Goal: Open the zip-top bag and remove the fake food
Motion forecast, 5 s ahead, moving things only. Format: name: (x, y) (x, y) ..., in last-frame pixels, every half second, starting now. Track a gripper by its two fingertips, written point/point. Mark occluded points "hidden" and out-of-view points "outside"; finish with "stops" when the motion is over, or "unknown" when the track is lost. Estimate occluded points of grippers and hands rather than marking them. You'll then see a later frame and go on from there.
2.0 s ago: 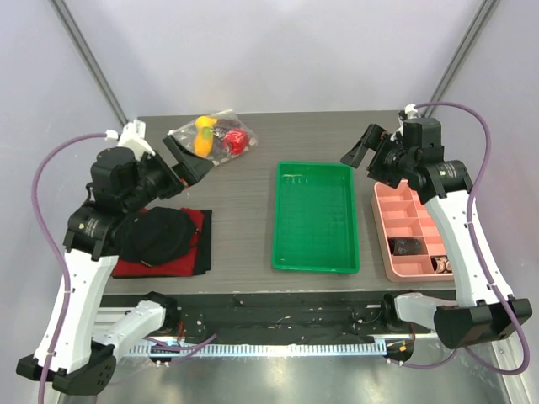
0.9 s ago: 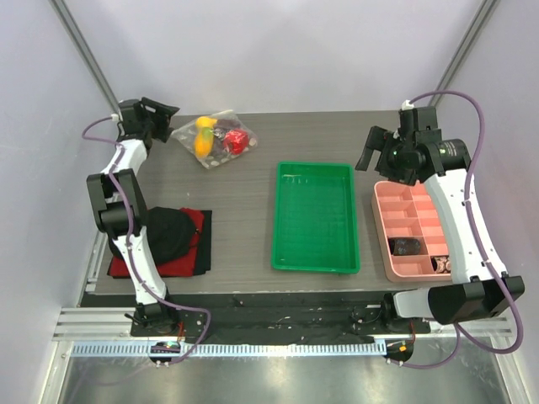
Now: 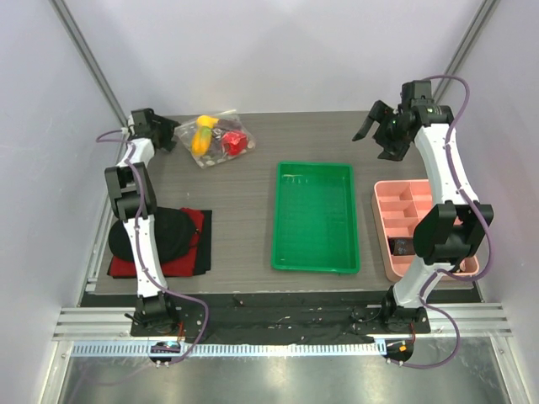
clear polka-dot zip-top bag with fake food: (216, 139) (219, 140) (227, 144) (228, 145) (228, 145) (228, 145) (229, 147) (231, 151) (233, 164) (233, 174) (230, 170)
robot's left gripper: (175, 140)/(179, 125) (182, 131)/(182, 131) (194, 124)/(194, 124) (180, 152)/(192, 132) (178, 156)/(184, 138) (187, 146)/(189, 128) (191, 135)/(191, 135) (199, 135)/(200, 134) (208, 162)/(208, 161) (210, 157)/(210, 156) (187, 146)/(197, 136)
robot's right gripper: (355, 140)/(379, 156) (334, 138)/(359, 150) (291, 149)/(316, 150) (259, 160)/(286, 158) (262, 150)/(291, 149) (276, 159)/(305, 155) (267, 161)/(294, 156) (233, 166)/(255, 152) (222, 180)/(238, 160) (220, 164)/(225, 157) (224, 154)/(224, 154)

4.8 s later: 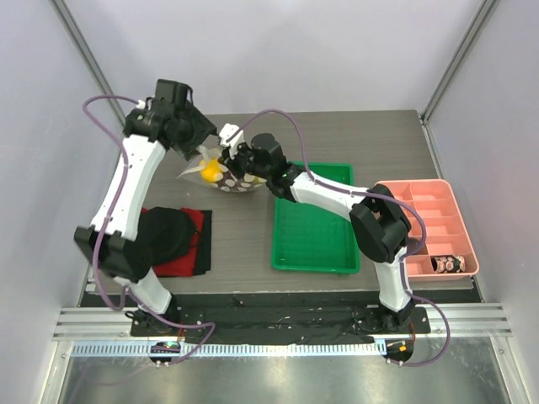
robot's left gripper: (200, 150)/(214, 133) (198, 158)/(210, 152) (212, 156)/(222, 155) (216, 157)/(216, 157) (216, 158)/(216, 158) (206, 155)/(216, 157) (205, 144)/(213, 144) (211, 149)/(217, 149) (216, 145)/(219, 146) stops
robot's right gripper: (220, 159)/(220, 159) (226, 155)/(226, 155) (227, 158)/(227, 158) (222, 160)/(228, 150) (217, 162)/(222, 149) (217, 156)/(217, 156) (219, 160)/(219, 160) (219, 160)/(219, 160) (219, 160)/(219, 160) (215, 158)/(219, 149) (215, 154)/(215, 153)

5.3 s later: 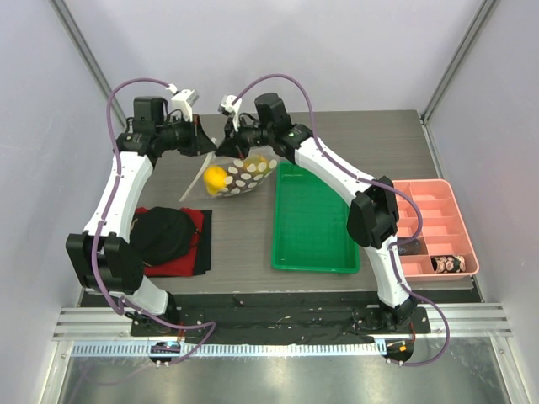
clear polka-dot zip-top bag with fake food: (234, 173) (232, 166) (233, 167) (231, 167) (227, 163) (224, 160) (238, 153) (238, 157) (239, 159) (241, 161) (244, 163)
robot's left gripper: (216, 147)/(216, 147) (212, 143)/(213, 143) (215, 145)/(215, 145) (211, 148)/(211, 148) (187, 169)/(187, 169) (176, 185)/(176, 185) (169, 179)/(186, 172) (196, 143)/(202, 141) (210, 146)/(214, 145) (216, 149)/(220, 148) (226, 158)/(233, 157)
robot's right gripper: (216, 153)/(216, 153) (215, 142)/(215, 142) (220, 142)/(220, 142) (231, 129)/(231, 129) (233, 121)/(233, 121) (231, 125)/(231, 125) (241, 122)/(241, 122) (231, 133)/(231, 133) stops

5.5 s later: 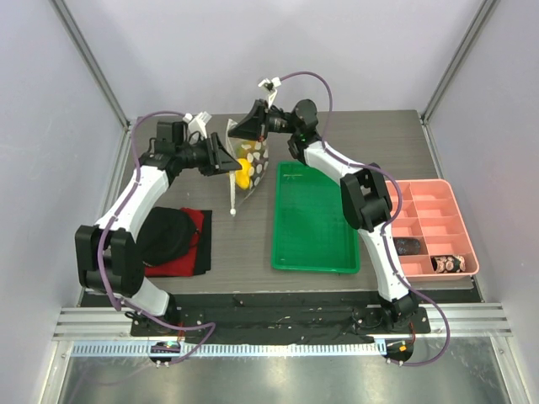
clear polka-dot zip-top bag with fake food: (247, 165) (241, 166) (234, 167) (227, 167) (226, 169) (228, 173) (232, 176) (230, 180) (214, 189) stops
robot's left gripper: (236, 169)/(242, 166) (235, 162)/(235, 162) (217, 162)/(217, 162) (216, 159)/(216, 159) (218, 158)/(218, 158) (222, 158)/(222, 158) (224, 158)/(224, 158) (220, 158)/(220, 158) (199, 167)/(218, 144) (217, 155)/(228, 147) (236, 168)/(242, 172)
robot's right gripper: (227, 135)/(227, 135) (222, 135)/(222, 135) (225, 136)/(230, 134) (248, 147)/(260, 143) (252, 197)/(261, 185) (254, 203)/(262, 191) (251, 194)/(257, 186) (253, 188)/(253, 188) (253, 194)/(253, 194) (250, 188)/(250, 188) (243, 185)/(243, 185)

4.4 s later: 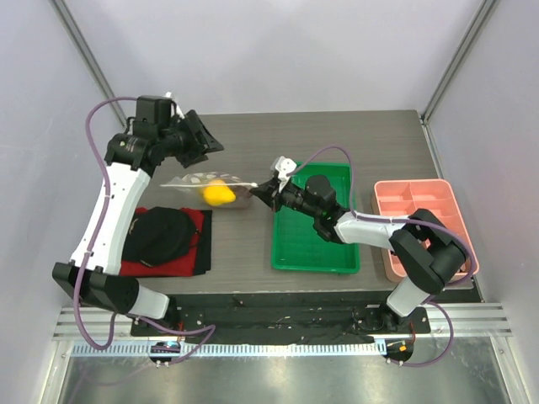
clear polka-dot zip-top bag with fake food: (214, 189) (213, 190) (214, 190) (214, 190) (216, 190) (221, 189) (225, 181) (226, 175) (219, 183) stops
robot's left gripper: (210, 156)/(223, 147) (239, 167)/(245, 171) (241, 173)/(246, 180) (245, 176)/(247, 179) (244, 175)/(245, 176) (223, 184)/(224, 184) (192, 187)/(192, 188) (192, 178)/(211, 183) (223, 160)/(235, 159) (229, 158)/(235, 157) (232, 160)/(234, 160)
robot's right gripper: (251, 189)/(251, 189) (242, 185)/(242, 185) (243, 184)/(243, 184) (243, 183)/(243, 183) (246, 178)/(246, 178) (256, 168)/(256, 168) (259, 155)/(259, 155) (250, 143)/(250, 143) (245, 156)/(245, 156) stops

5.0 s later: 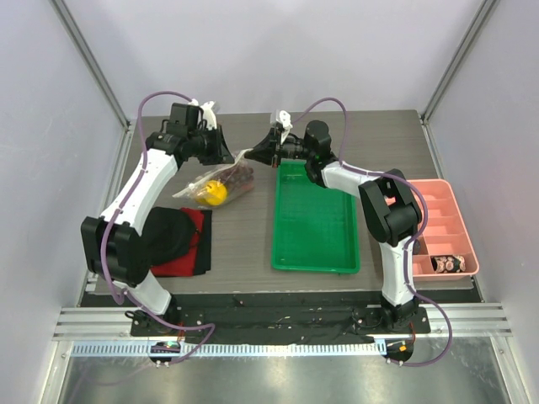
clear polka-dot zip-top bag with fake food: (220, 183) (220, 183) (220, 182) (221, 182) (223, 181) (227, 177) (230, 177) (233, 179) (233, 179) (232, 181) (227, 179)
robot's left gripper: (232, 160)/(234, 160) (231, 160)/(232, 160) (165, 190)/(181, 171) (175, 213)/(178, 186) (186, 190)/(186, 189) (189, 172)/(189, 172) (193, 156)/(193, 156) (197, 162)/(197, 162) (195, 163)/(195, 163) (195, 165)/(195, 165) (189, 158)/(189, 158)
robot's right gripper: (245, 156)/(245, 156) (244, 157)/(244, 157) (246, 155)/(246, 155) (248, 155)/(248, 155) (250, 156)/(250, 156) (233, 166)/(242, 148) (225, 170)/(232, 149) (203, 174)/(208, 162) (200, 172)/(203, 164) (199, 172)/(200, 171) (229, 182)/(230, 181)

